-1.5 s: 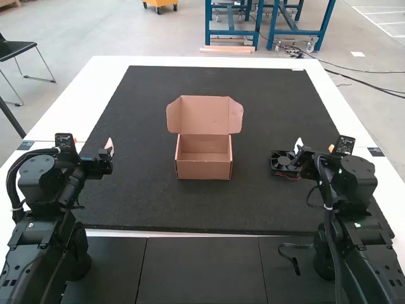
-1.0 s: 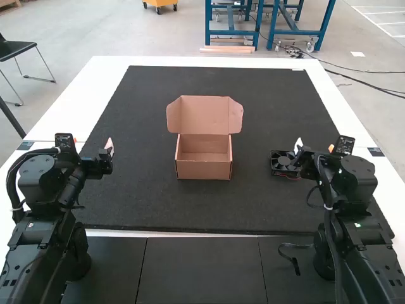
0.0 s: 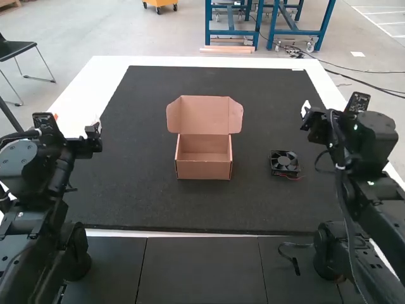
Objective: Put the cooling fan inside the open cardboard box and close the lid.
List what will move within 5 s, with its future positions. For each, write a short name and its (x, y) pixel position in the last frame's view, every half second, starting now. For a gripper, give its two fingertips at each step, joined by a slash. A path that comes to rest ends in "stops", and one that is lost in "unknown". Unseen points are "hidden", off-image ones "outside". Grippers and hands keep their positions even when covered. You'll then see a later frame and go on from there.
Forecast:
robot's left gripper: (59, 119)/(94, 116) (67, 99)/(100, 96) (127, 105)/(154, 110) (139, 114)/(165, 122) (138, 112)/(164, 122) stops
robot's right gripper: (307, 106)/(339, 111) (306, 102)/(339, 106) (305, 110)/(337, 113) (296, 131)/(325, 134) (301, 141)/(328, 144) (298, 153)/(324, 155) (297, 160)/(323, 161) (296, 165)/(322, 165) (296, 160)/(321, 161) (295, 165)/(320, 165) (302, 164)/(303, 164)

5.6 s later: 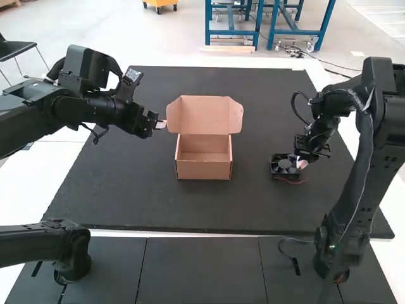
black cooling fan: (285, 166) (283, 142) (253, 149) (225, 160) (196, 170) (204, 150) (208, 142) (205, 141) (206, 148) (203, 155) (202, 156)
robot's left gripper: (136, 112)/(162, 123) (135, 122)/(160, 134) (130, 124)/(156, 136) (129, 119)/(155, 130) (130, 121)/(156, 132) (131, 119)/(157, 130) stops
robot's right gripper: (300, 165)/(300, 165) (299, 144)/(299, 144) (269, 152)/(269, 152) (237, 164)/(237, 164) (212, 173)/(212, 173) (217, 150)/(217, 150) (225, 141)/(225, 141) (219, 141)/(219, 141) (219, 148)/(219, 148) (216, 152)/(216, 152) (213, 147)/(213, 147)

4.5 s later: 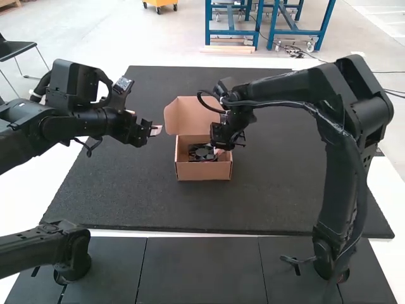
robot's left gripper: (131, 117)/(157, 128) (131, 117)/(157, 128) (130, 121)/(156, 132) (127, 117)/(155, 125) (122, 116)/(151, 121) (127, 118)/(155, 122) (130, 116)/(157, 121) (131, 117)/(158, 121) (131, 116)/(158, 121) (142, 117)/(168, 121) (144, 117)/(170, 121)
robot's right gripper: (216, 152)/(216, 152) (213, 147)/(213, 147) (203, 141)/(221, 142) (210, 116)/(231, 116) (237, 120)/(258, 118) (230, 122)/(250, 120) (227, 126)/(247, 124) (224, 120)/(244, 118) (226, 112)/(241, 111) (227, 112)/(240, 111) (230, 110)/(238, 110)

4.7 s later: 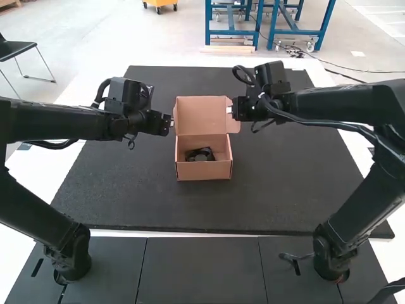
brown cardboard box with lid: (204, 138) (204, 138) (204, 138) (204, 138) (203, 139) (203, 141) (203, 144) (203, 147) (204, 151) stops
robot's left gripper: (144, 117)/(170, 121) (145, 117)/(171, 121) (146, 117)/(172, 122) (147, 117)/(172, 122) (148, 119)/(173, 124) (149, 124)/(174, 129) (150, 126)/(175, 130) (147, 125)/(172, 129) (145, 124)/(171, 127) (146, 112)/(172, 115) (151, 106)/(177, 109)
robot's right gripper: (229, 111)/(240, 110) (231, 110)/(237, 110) (234, 110)/(235, 110) (231, 111)/(231, 111) (226, 117)/(226, 117) (226, 127)/(226, 127) (228, 135)/(228, 135) (229, 144)/(229, 144) (232, 152)/(232, 152) (219, 146)/(242, 144) (236, 125)/(260, 126)

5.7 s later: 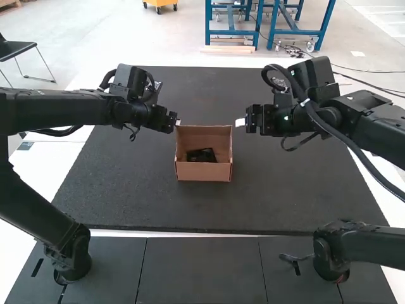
robot's left gripper: (152, 117)/(176, 122) (154, 127)/(178, 133) (170, 134)/(192, 142) (169, 144)/(191, 152) (172, 148)/(193, 156) (170, 148)/(192, 155) (160, 109)/(185, 114) (137, 96)/(163, 98) (115, 108)/(143, 110) (97, 111)/(127, 114) (98, 126)/(127, 131)
robot's right gripper: (239, 124)/(264, 124) (239, 125)/(264, 124) (239, 125)/(264, 124) (239, 125)/(264, 124) (240, 130)/(265, 128) (240, 129)/(265, 127) (242, 113)/(268, 111) (270, 109)/(297, 111) (292, 117)/(320, 120) (292, 124)/(321, 126) (295, 130)/(324, 131)

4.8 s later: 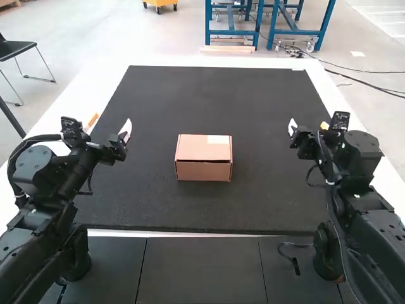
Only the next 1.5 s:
robot's left gripper: (99, 120)/(128, 125) (97, 131)/(126, 135) (88, 141)/(118, 143) (83, 142)/(114, 144)
robot's right gripper: (293, 125)/(322, 126) (297, 132)/(326, 133) (287, 147)/(316, 146) (288, 147)/(317, 146)

